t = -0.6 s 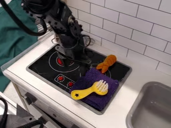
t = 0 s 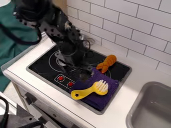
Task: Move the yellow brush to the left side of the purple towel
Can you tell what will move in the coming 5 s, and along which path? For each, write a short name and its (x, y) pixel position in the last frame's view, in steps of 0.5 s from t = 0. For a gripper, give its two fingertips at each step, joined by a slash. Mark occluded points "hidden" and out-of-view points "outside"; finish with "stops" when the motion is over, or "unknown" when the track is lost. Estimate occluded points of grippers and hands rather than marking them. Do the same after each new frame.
yellow brush: (92, 90) (92, 90) (92, 90) (92, 90) (91, 90) (91, 91) (91, 90) (83, 80) (76, 74) (66, 71) (57, 69)
black robot gripper: (68, 73)/(84, 81) (72, 83)/(89, 92) (76, 92)/(94, 103) (81, 92)/(99, 105) (87, 88)/(105, 101) (92, 84)/(109, 98) (93, 84)/(108, 96) (87, 73)/(103, 84) (77, 68)/(93, 75) (65, 65)/(81, 68) (54, 62)/(71, 64)

